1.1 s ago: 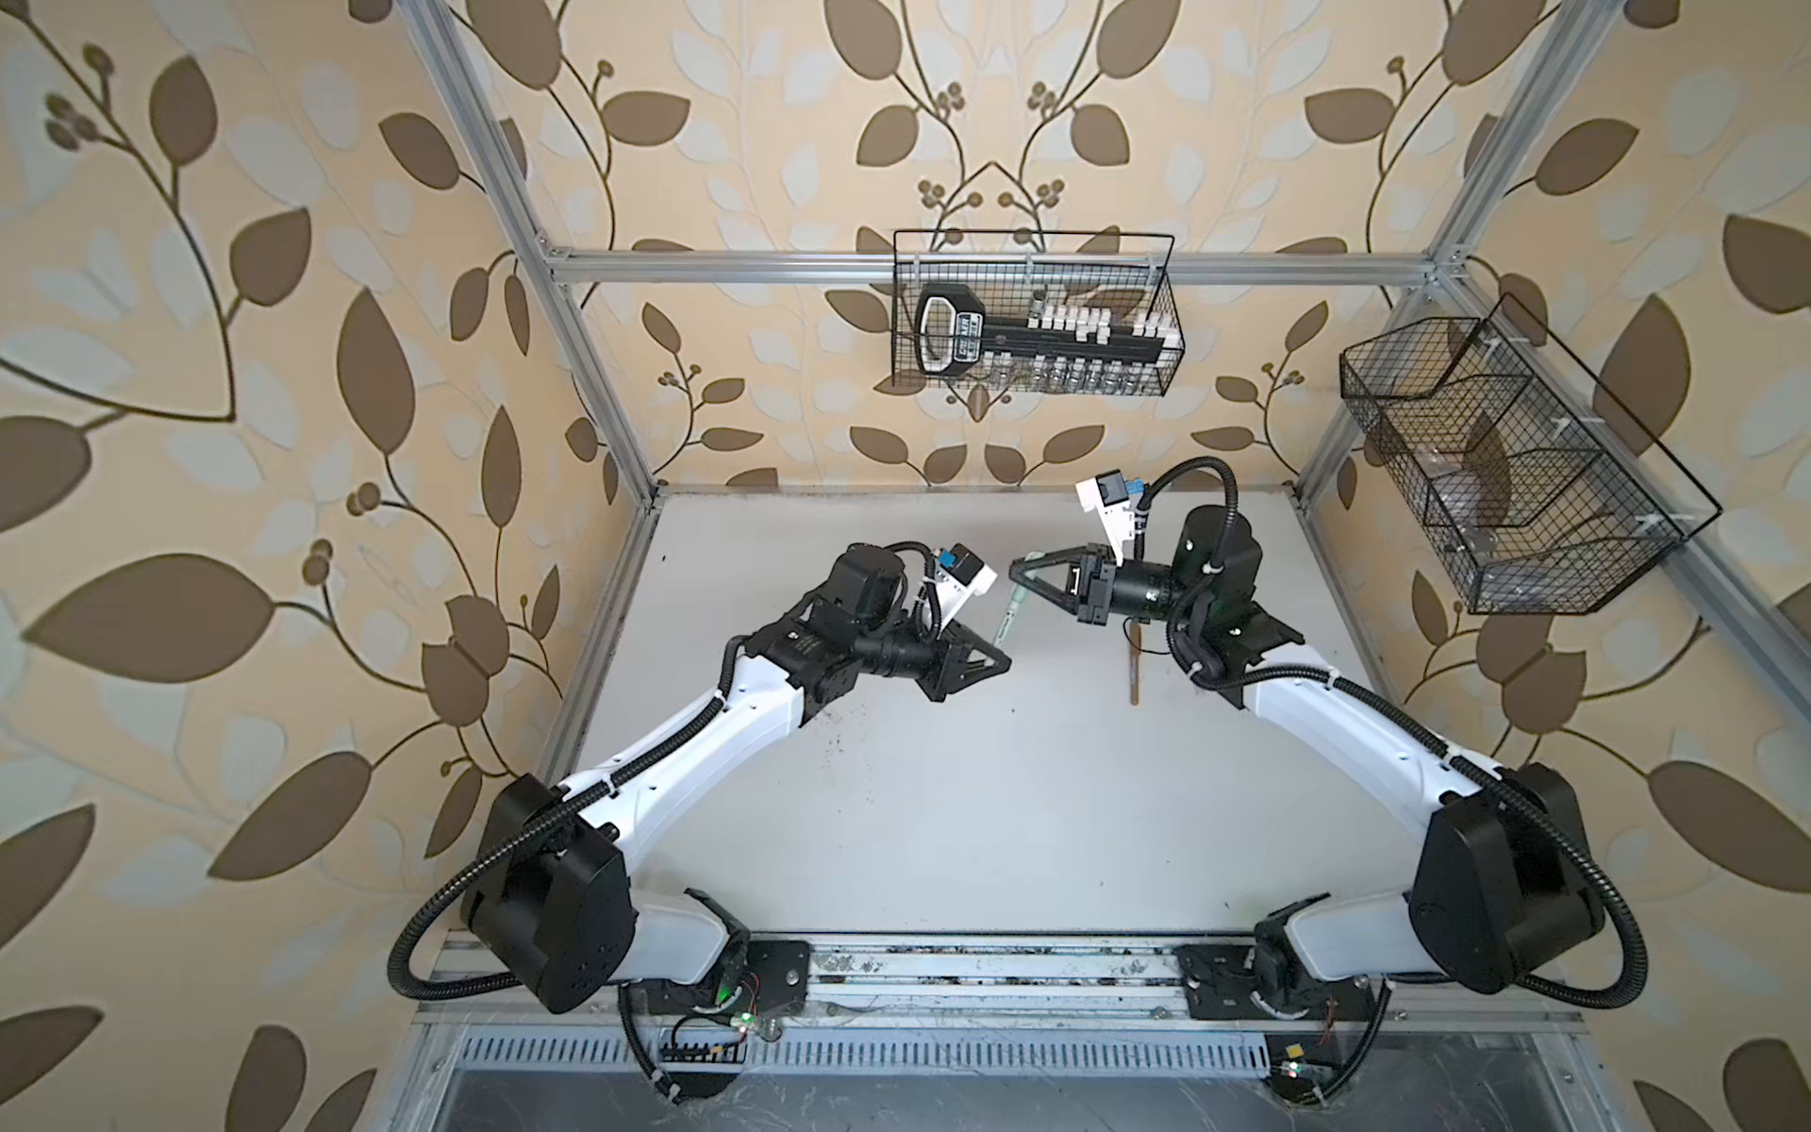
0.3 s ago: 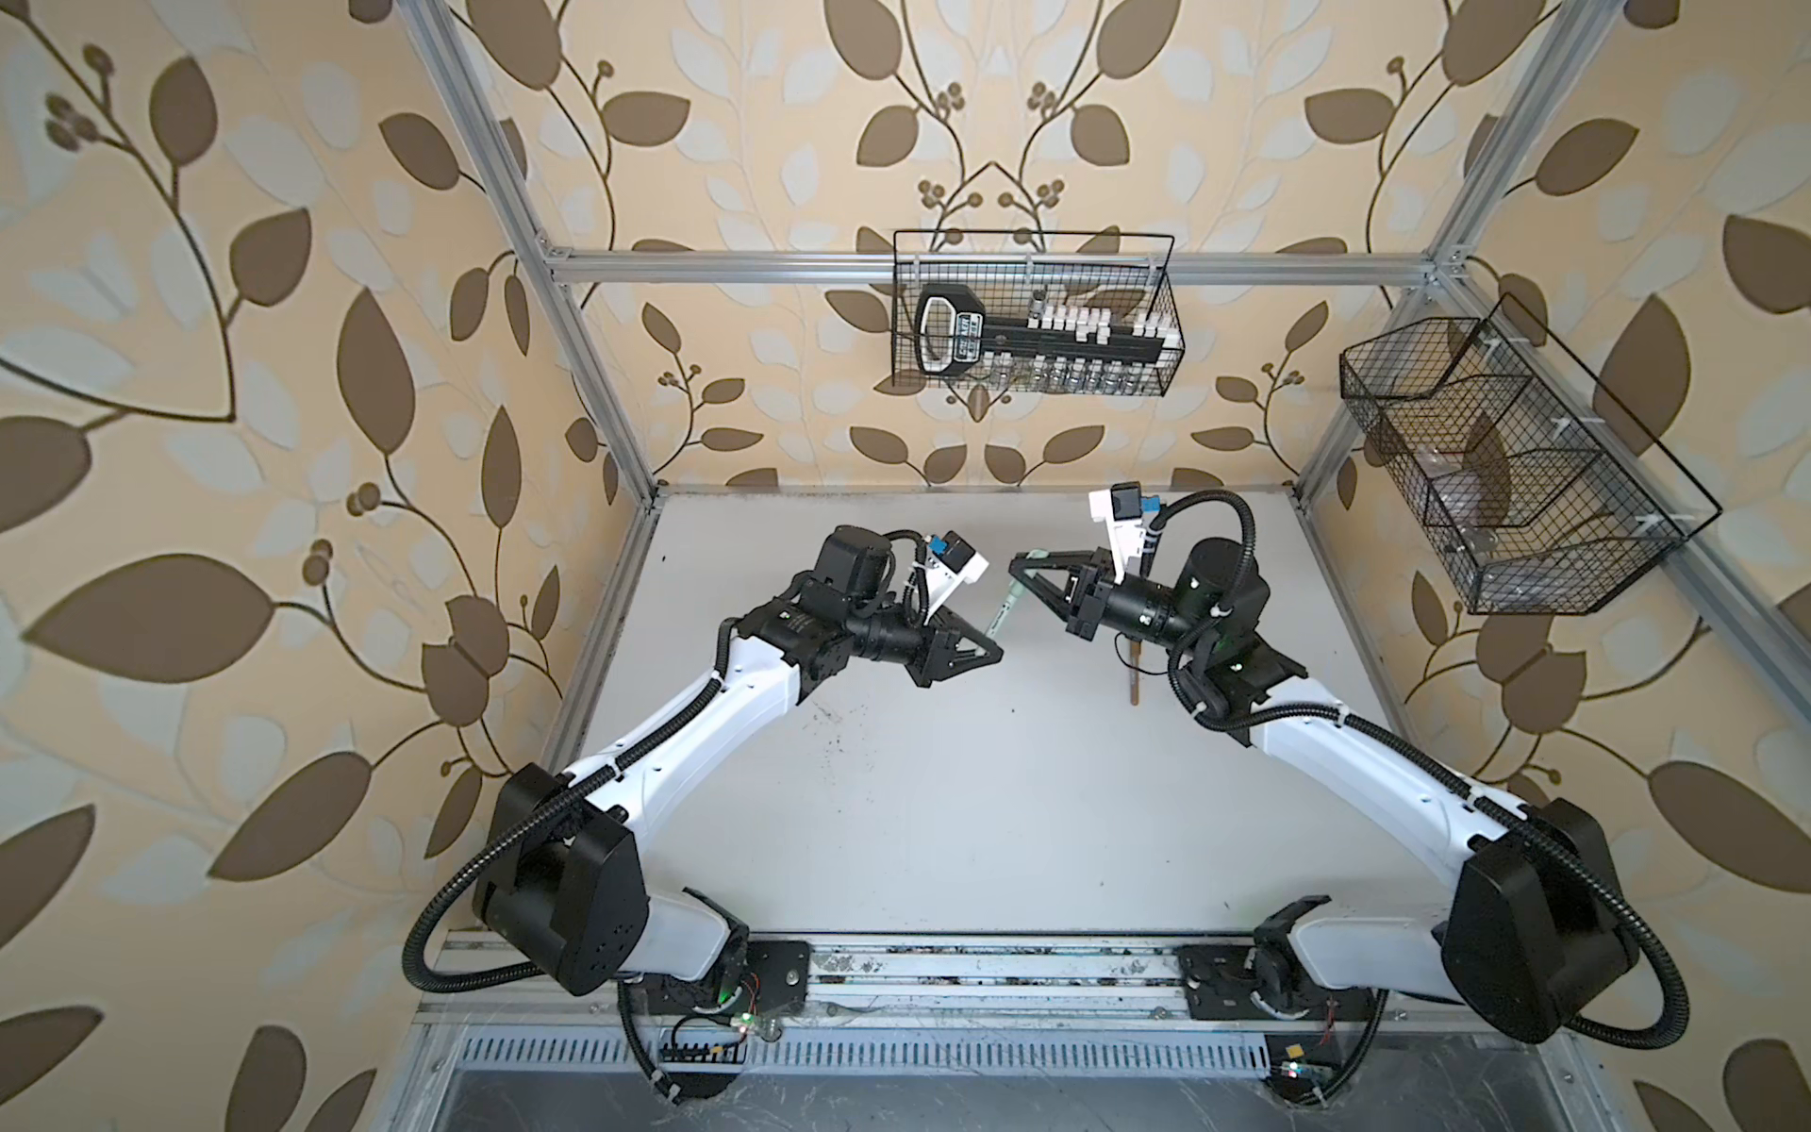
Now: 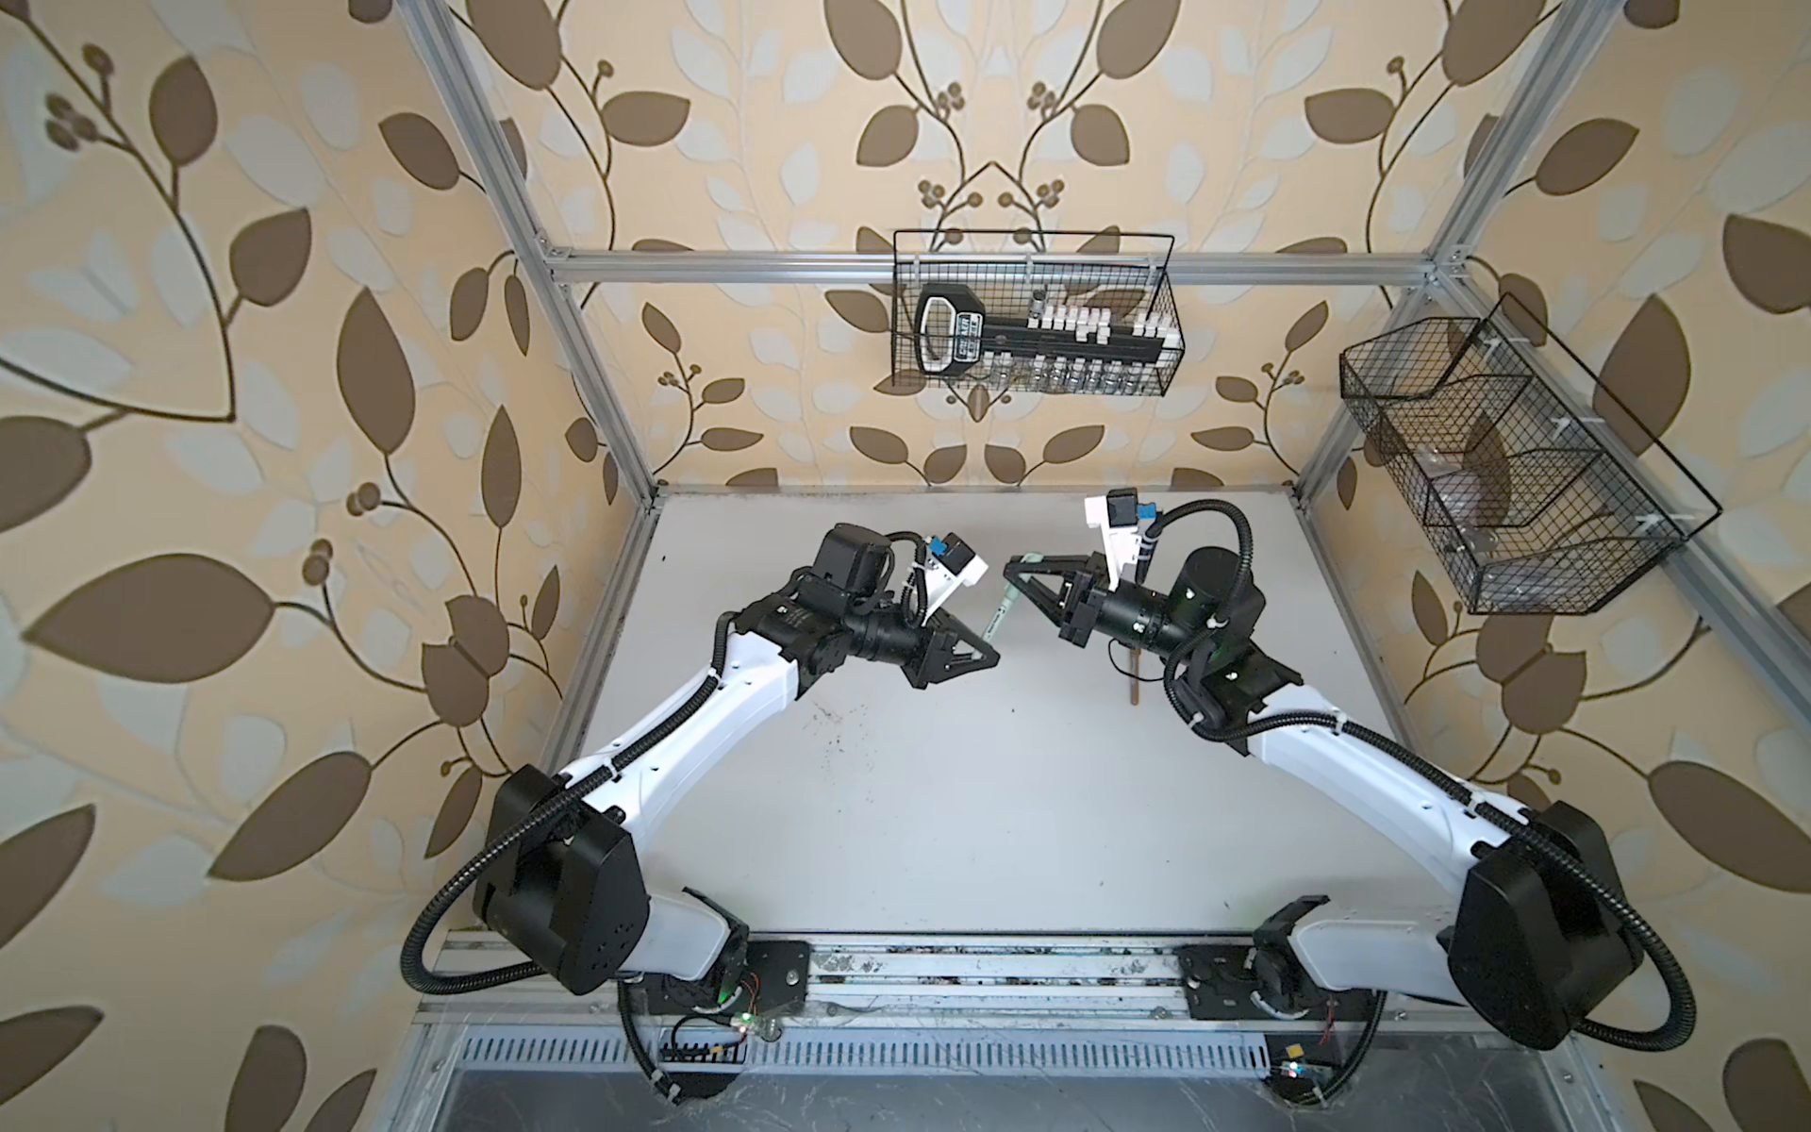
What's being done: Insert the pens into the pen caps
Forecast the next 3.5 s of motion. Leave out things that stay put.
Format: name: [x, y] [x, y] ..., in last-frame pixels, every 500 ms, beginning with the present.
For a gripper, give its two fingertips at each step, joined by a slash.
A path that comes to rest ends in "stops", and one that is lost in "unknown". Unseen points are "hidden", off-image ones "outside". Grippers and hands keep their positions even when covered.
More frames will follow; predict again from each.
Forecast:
green pen: [1002, 611] [1019, 607] [1040, 634] [1054, 683] [1052, 684] [1033, 682] stops
green pen cap: [1016, 580] [1033, 576] [1050, 603] [1054, 655] [1045, 657] [1022, 657] stops
robot's left gripper: [992, 648]/[995, 651] [952, 595]/[986, 621] [801, 622]/[876, 629] [744, 686]/[821, 676] [736, 680]/[813, 668] [715, 669]/[793, 653] [669, 690]/[739, 668] [687, 677]/[755, 658]
robot's right gripper: [1004, 575]/[1006, 573] [1023, 594]/[1025, 593] [1038, 590]/[1042, 590] [1048, 657]/[1052, 657] [1056, 654]/[1070, 655] [1069, 631]/[1093, 632] [1223, 674]/[1271, 685] [1181, 677]/[1253, 681]

